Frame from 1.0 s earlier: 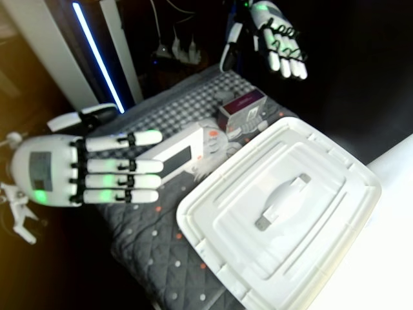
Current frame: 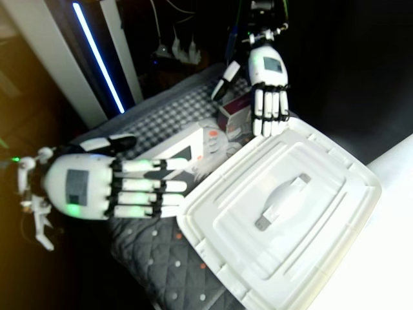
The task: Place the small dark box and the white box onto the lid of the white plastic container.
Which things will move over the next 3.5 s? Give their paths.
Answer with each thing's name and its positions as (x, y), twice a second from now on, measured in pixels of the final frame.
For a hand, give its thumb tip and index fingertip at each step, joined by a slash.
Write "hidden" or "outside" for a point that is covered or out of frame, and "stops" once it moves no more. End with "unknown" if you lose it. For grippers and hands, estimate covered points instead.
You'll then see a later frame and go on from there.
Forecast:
small dark maroon box: (243, 112) (241, 110) (239, 106) (247, 95) (271, 103) (288, 135) (284, 140) (282, 142)
white box with dark panel: (169, 157) (163, 155) (159, 152) (167, 138) (200, 142) (230, 171) (235, 171) (238, 172)
white plastic container lid: (279, 212) (271, 195) (267, 186) (268, 187) (268, 189) stops
left robot hand: (136, 139)/(187, 163) (131, 151)/(171, 166) (127, 156)/(161, 166) (134, 143)/(168, 154) (166, 148)/(198, 165) (193, 169)/(232, 191) (187, 146)/(247, 168) (183, 132)/(256, 154)
right robot hand: (214, 99)/(257, 134) (221, 100)/(250, 125) (226, 97)/(243, 117) (235, 82)/(248, 105) (260, 88)/(278, 111) (273, 117)/(305, 139) (262, 111)/(316, 131) (255, 108)/(322, 126)

